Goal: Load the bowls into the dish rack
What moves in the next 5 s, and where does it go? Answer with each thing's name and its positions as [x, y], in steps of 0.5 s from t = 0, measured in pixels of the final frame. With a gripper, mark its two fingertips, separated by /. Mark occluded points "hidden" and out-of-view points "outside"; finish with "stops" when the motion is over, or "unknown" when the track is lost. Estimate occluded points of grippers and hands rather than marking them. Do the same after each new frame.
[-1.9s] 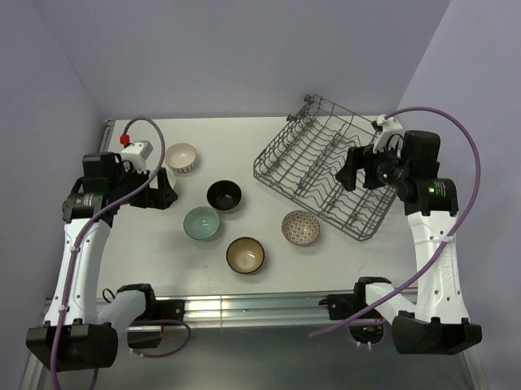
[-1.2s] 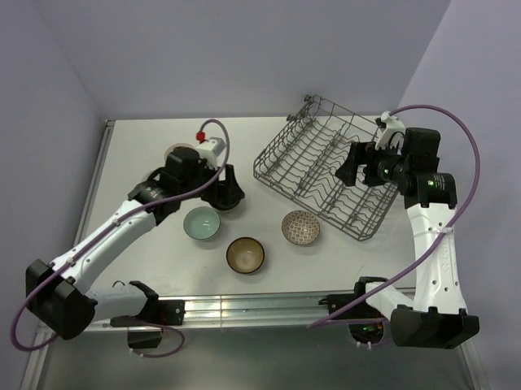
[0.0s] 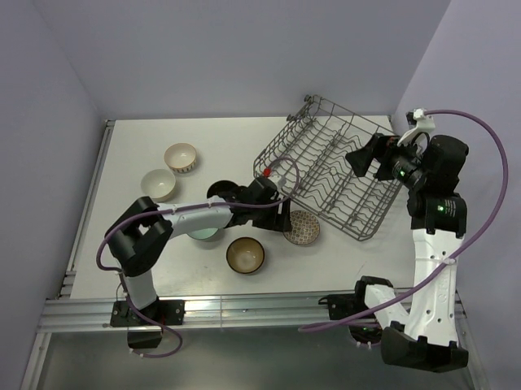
brown lattice-patterned bowl: [300, 228] [300, 228] [296, 231] [292, 222] [278, 161] [283, 141] [282, 145] [283, 147] [282, 149] [282, 145] [292, 128]
robot's left gripper: [274, 226]/[291, 229] [278, 229]/[290, 231] [280, 229]/[280, 229] [281, 215]/[281, 215] [268, 160]/[268, 160] [274, 144]/[274, 144] [274, 147]/[274, 147] [277, 150]/[277, 150] [275, 151]/[275, 151] [268, 157]/[276, 152] [241, 158]/[254, 148]
robot's right gripper: [348, 154]/[375, 153] [347, 155]/[373, 155] [345, 158]/[370, 158] [345, 158]/[370, 158] [338, 144]/[354, 148] [316, 141]/[326, 150] [295, 144]/[304, 154] [287, 146]/[296, 156] [288, 146]/[296, 154] [286, 144]/[295, 149] [289, 125]/[305, 124]

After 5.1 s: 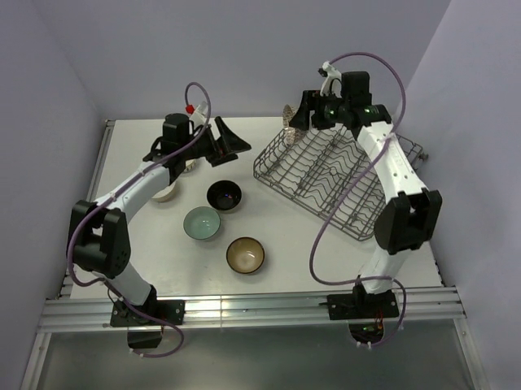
brown lattice-patterned bowl: [294, 125] [317, 128] [322, 126] hidden hidden hidden hidden hidden hidden [321, 132] [321, 132]
robot's left gripper: [238, 156]/[250, 146] [222, 150]/[234, 141] [219, 156]/[232, 146] [216, 161]/[229, 150] [215, 161]/[227, 149] [215, 161]/[227, 150] [215, 163]/[227, 152] [215, 164]/[227, 153] [214, 164]/[227, 154] [210, 166]/[224, 158] [188, 174]/[208, 178]
robot's right gripper: [290, 124]/[307, 122] [306, 130]/[325, 123] [314, 127]/[330, 116] [313, 126]/[326, 112] [314, 130]/[325, 114] [315, 135]/[325, 119] [316, 136]/[326, 120] [317, 138]/[326, 122] [316, 144]/[327, 123] [315, 132]/[328, 110] [309, 122]/[329, 103]

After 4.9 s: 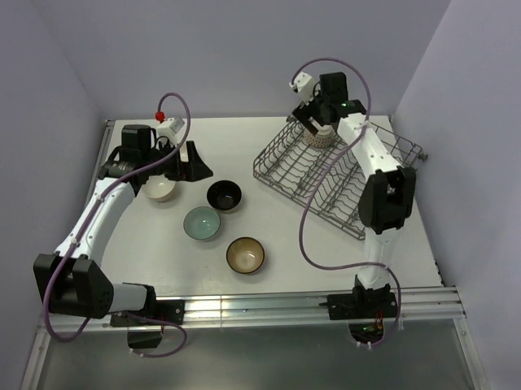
pale green bowl: [202, 223] [202, 223] [202, 223] [203, 224] [206, 188] [222, 158] [245, 157] [247, 155] [249, 159] [247, 161] [261, 150]
robot's left gripper: [193, 171]/[212, 172] [178, 202]/[195, 213] [183, 211]/[197, 220] [196, 222]/[198, 223] [197, 187]/[199, 188] [217, 153]/[218, 154] [244, 157]/[245, 157] [246, 156]/[247, 156] [249, 160]/[249, 160] [248, 161]/[249, 161] [241, 164]/[249, 162]
robot's right gripper: [310, 125]/[328, 105] [301, 143]/[323, 128] [298, 161]/[320, 150] [303, 150]/[327, 142] [302, 136]/[326, 133] [291, 137]/[309, 137] [273, 147]/[285, 151] [254, 160]/[266, 162] [253, 160]/[262, 161] [252, 161]/[260, 162] [260, 155]/[271, 156]

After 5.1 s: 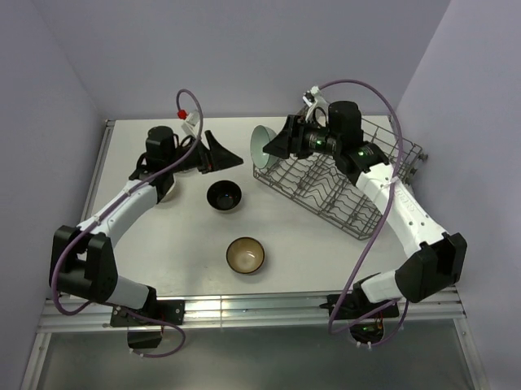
pale green bowl: [265, 147] [290, 144] [302, 145] [304, 146] hidden hidden hidden hidden [306, 151] stops
robot's left gripper: [232, 163]/[243, 160] [211, 156]/[229, 158] [201, 159]/[221, 160] [200, 163]/[221, 164] [199, 164]/[220, 165] [199, 164]/[220, 165] [200, 165]/[221, 166] [199, 166]/[221, 167] [198, 170]/[220, 171] stops
robot's right gripper: [264, 148]/[279, 147] [283, 150]/[302, 142] [290, 151]/[307, 140] [294, 150]/[309, 138] [297, 149]/[310, 135] [301, 150]/[313, 135] [303, 156]/[314, 141] [302, 158]/[314, 141] stops

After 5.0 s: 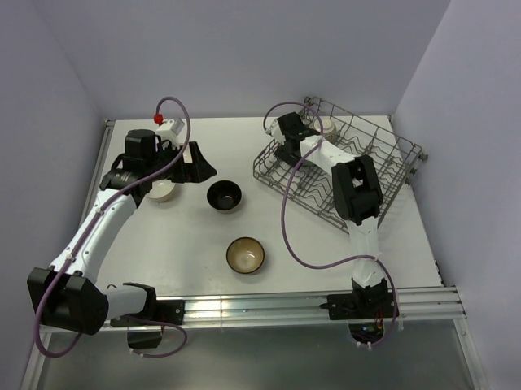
cream bowl with dark stripes: [181, 158] [181, 158] [181, 158] [181, 158] [181, 158] [183, 154] [198, 132] [226, 107] [262, 124] [264, 128] [264, 132]
robot's left gripper: [193, 170]/[215, 171] [168, 170]/[190, 168] [126, 173]/[149, 168] [143, 157]/[163, 155] [160, 162]/[176, 162] [172, 159]/[174, 159] [184, 138]/[184, 137] [230, 115]/[230, 115] [260, 129]/[260, 129] [264, 134]/[264, 134] [264, 139]/[264, 139]
robot's right gripper: [302, 162]/[316, 142] [301, 159]/[315, 140] [293, 138]/[313, 120] [292, 121]/[317, 105] [303, 132]/[328, 124] [294, 141]/[317, 139] [290, 135]/[310, 138] [287, 120]/[304, 126] [270, 129]/[287, 136] [260, 132]/[276, 138] [263, 134]/[276, 139]

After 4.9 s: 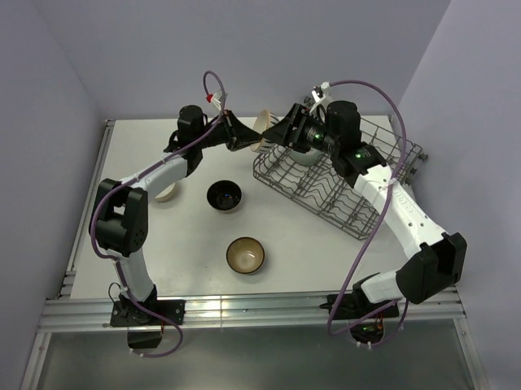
cream bowl with dark stripes: [264, 131] [264, 135] [266, 139] [272, 141] [281, 147] [290, 154] [294, 156] [296, 156] [294, 161] [291, 164] [290, 167]
robot's left gripper: [264, 138]/[264, 138] [263, 142]/[264, 141] [262, 148]/[266, 144] [261, 152]/[267, 146] [256, 160]/[267, 149] [240, 152]/[252, 141] [229, 145]/[241, 135] [220, 146]/[231, 136] [217, 146]/[228, 135] [215, 149]/[226, 138] [211, 149]/[224, 139]
robot's right gripper: [263, 134]/[276, 138] [262, 136]/[276, 140] [264, 138]/[277, 142] [269, 140]/[283, 144] [275, 145]/[291, 148] [283, 152]/[299, 152] [284, 158]/[300, 155] [285, 158]/[301, 152] [284, 166]/[298, 157] [282, 170]/[295, 159] [281, 175]/[297, 159]

